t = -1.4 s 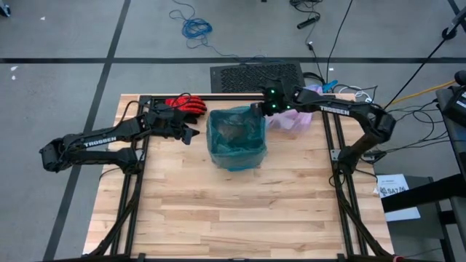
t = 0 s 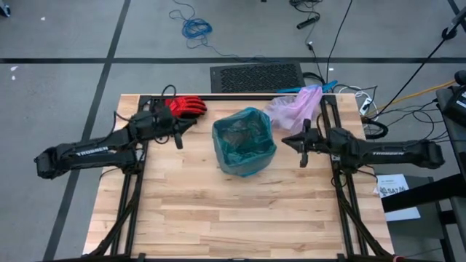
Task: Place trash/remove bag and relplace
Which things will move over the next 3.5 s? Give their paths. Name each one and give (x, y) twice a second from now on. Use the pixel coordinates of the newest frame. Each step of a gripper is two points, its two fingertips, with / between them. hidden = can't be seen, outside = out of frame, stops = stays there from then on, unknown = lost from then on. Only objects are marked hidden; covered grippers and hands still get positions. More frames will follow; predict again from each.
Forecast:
robot's left gripper: (196, 121)/(196, 121) (179, 131)/(179, 131) (185, 139)/(185, 139) stops
robot's right gripper: (281, 139)/(281, 139) (285, 140)/(285, 140) (288, 141)/(288, 141) (287, 143)/(287, 143) stops

